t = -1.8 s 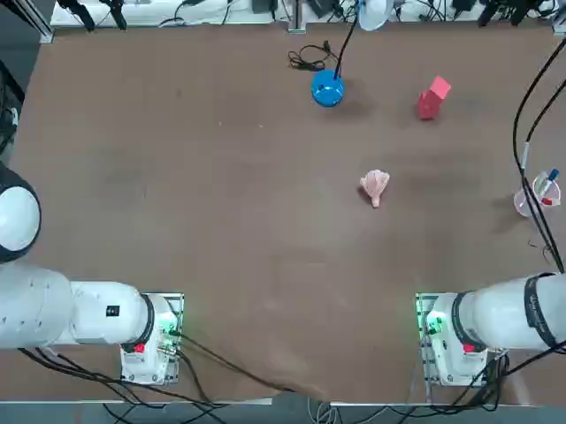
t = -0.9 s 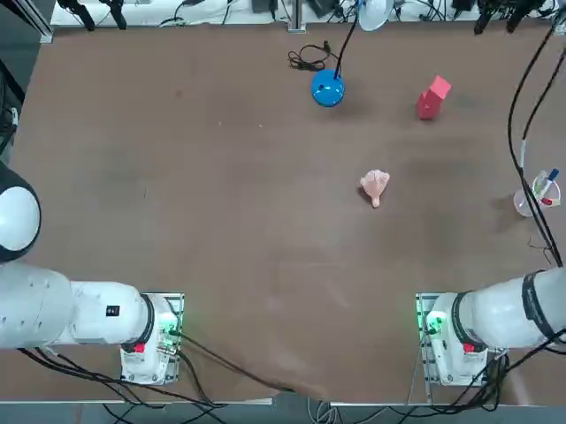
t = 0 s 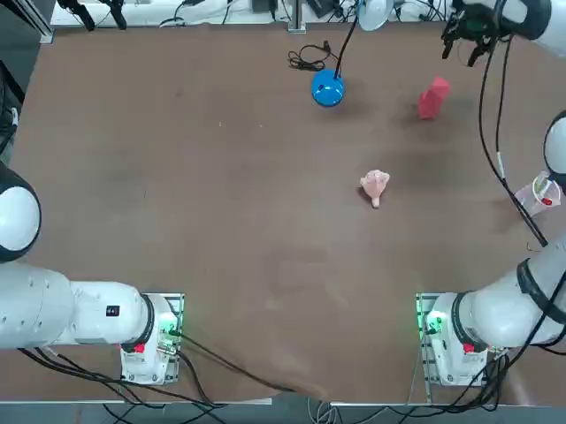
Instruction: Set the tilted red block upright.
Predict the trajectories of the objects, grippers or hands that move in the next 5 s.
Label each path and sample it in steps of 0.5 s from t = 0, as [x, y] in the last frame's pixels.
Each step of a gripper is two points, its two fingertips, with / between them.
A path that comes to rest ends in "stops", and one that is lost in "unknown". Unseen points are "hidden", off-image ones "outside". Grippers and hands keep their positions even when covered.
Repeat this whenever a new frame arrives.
right gripper: [444, 58]/[470, 66] [440, 66]/[461, 80] [437, 76]/[457, 92] [435, 79]/[455, 95] [433, 80]/[452, 97] [431, 81]/[450, 98] stops

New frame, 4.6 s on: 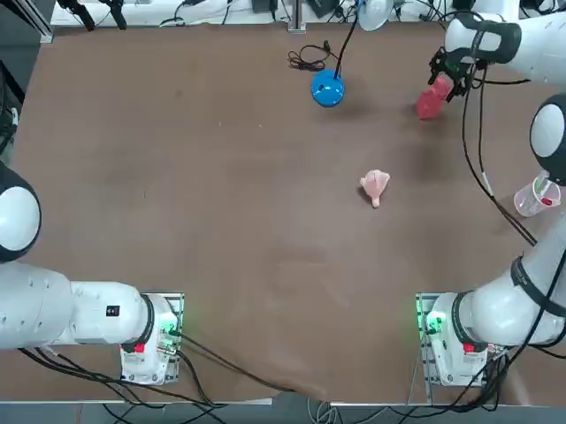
red block: [440, 87] [441, 85] [442, 83] [444, 78] [446, 76] [445, 77] [441, 80] [438, 83] stops
right gripper: [430, 84]/[447, 102] [429, 84]/[447, 99] [429, 84]/[447, 97] [430, 84]/[449, 93] [432, 85]/[453, 87] [431, 85]/[452, 86] [428, 88]/[449, 87] stops

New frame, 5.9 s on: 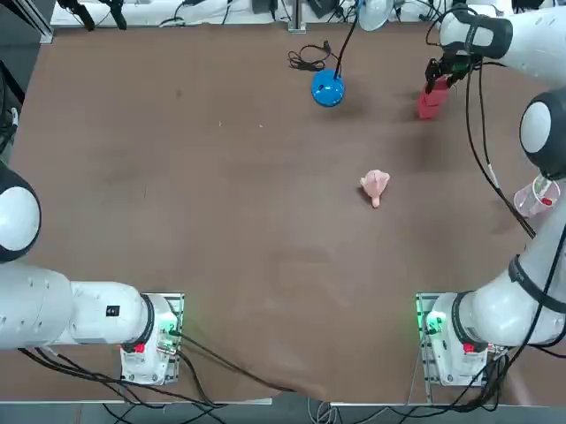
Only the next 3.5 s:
right gripper: [427, 94]/[447, 88] [427, 94]/[447, 89] [427, 91]/[447, 87] [428, 84]/[449, 83] [436, 64]/[460, 64] [457, 27]/[485, 26] [454, 18]/[478, 14] [454, 19]/[476, 15]

